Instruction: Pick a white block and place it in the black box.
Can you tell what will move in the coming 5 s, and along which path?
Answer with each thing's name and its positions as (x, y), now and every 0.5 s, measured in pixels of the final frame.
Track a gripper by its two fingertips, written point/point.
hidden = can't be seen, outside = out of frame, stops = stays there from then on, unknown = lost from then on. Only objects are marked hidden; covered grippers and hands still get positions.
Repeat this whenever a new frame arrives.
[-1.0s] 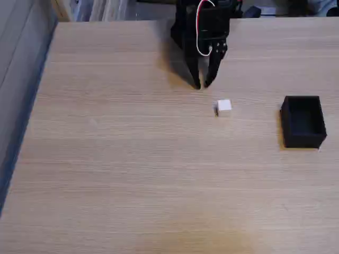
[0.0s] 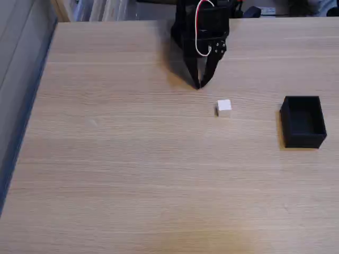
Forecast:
gripper: (201, 86)/(201, 86) (201, 86)/(201, 86) (201, 85)/(201, 85) (210, 73)/(210, 73) (215, 69)/(228, 68) (217, 88)/(239, 87) (215, 97)/(237, 96) (216, 105)/(238, 104) (215, 110)/(235, 110) (216, 113)/(225, 113) (220, 109)/(229, 107)

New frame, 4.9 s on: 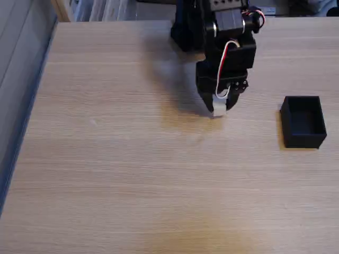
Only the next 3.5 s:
white block: (219, 107) (264, 89) (293, 84) (297, 99) (300, 115) (302, 125) stops
gripper: (215, 111)/(224, 110) (258, 91)/(267, 87) (296, 87)/(306, 83) (315, 91)/(325, 87) (324, 93)/outside (304, 87)/(304, 87) (232, 83)/(232, 83) (199, 94)/(199, 94)

